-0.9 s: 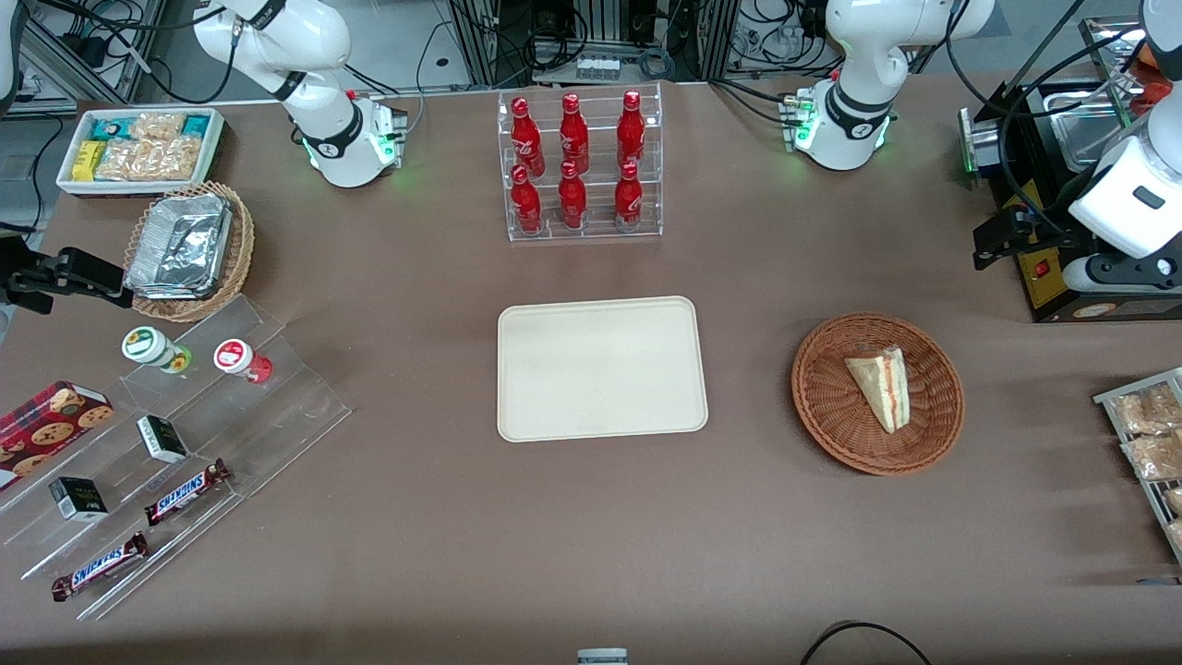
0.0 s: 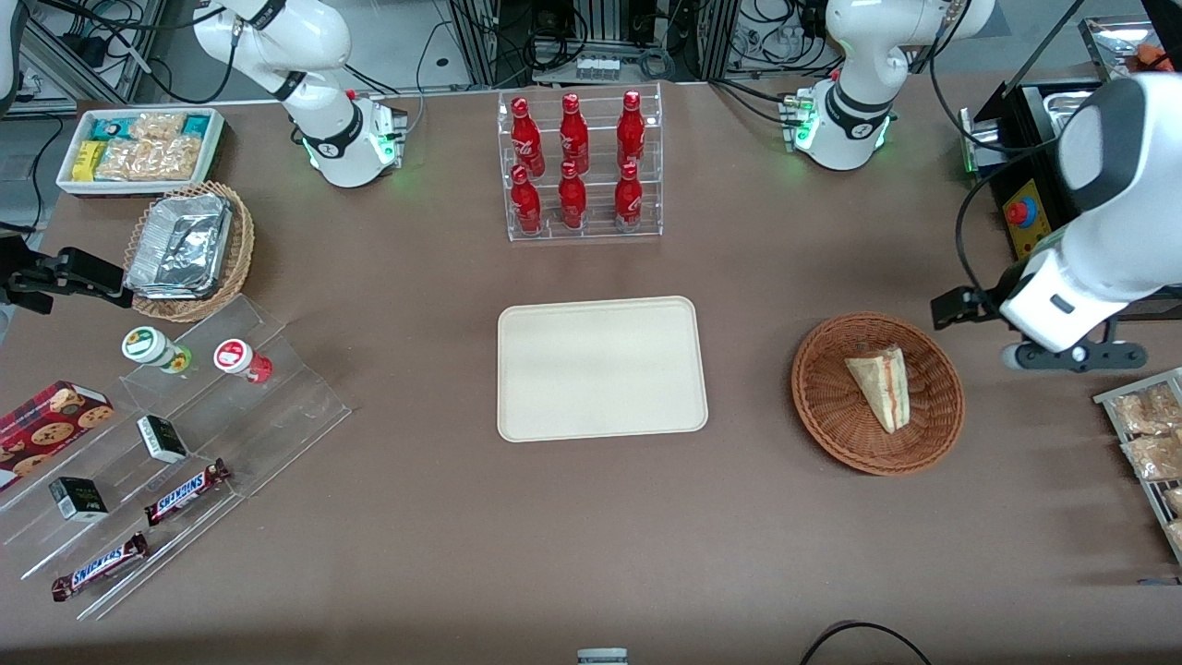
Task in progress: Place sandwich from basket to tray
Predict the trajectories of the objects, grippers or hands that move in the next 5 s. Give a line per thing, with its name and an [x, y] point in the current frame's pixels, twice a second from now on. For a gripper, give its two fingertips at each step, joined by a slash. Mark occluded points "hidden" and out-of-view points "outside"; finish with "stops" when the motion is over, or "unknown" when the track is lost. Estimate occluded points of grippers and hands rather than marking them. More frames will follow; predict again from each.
triangular sandwich: [883, 386] [883, 386] [883, 386] [883, 386] [883, 386] [892, 388] [890, 381] [800, 382] [693, 381] [622, 390] [609, 382]
gripper: [939, 324]/[1006, 323] [902, 363]/[958, 351] [878, 368]/[927, 354] [868, 377]/[914, 362] [869, 375]/[900, 365] [889, 370]/[902, 366] [897, 355]/[906, 352] [790, 354]/[799, 351] [692, 353]/[701, 352] [620, 367]/[628, 367] [606, 361]/[614, 361]

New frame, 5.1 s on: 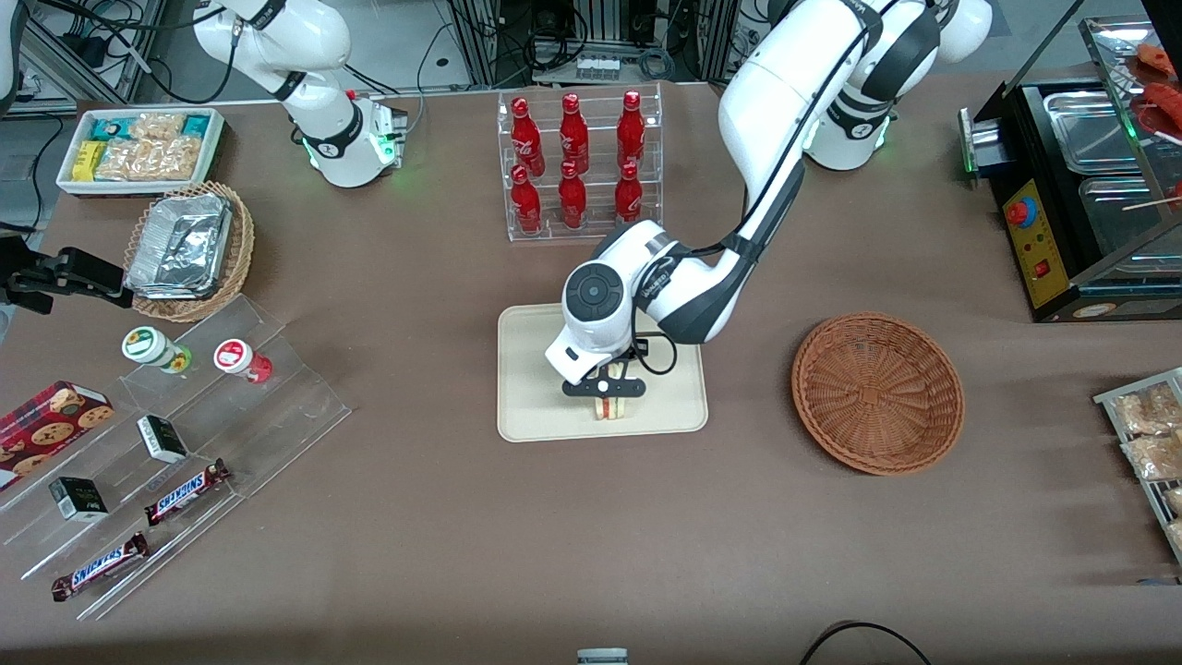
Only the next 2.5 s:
gripper: [606, 361]/[614, 361] [592, 364]/[614, 364] [579, 364]/[631, 361] [663, 355]/[724, 341] [814, 330]/[882, 317] [933, 302]/[1005, 298]

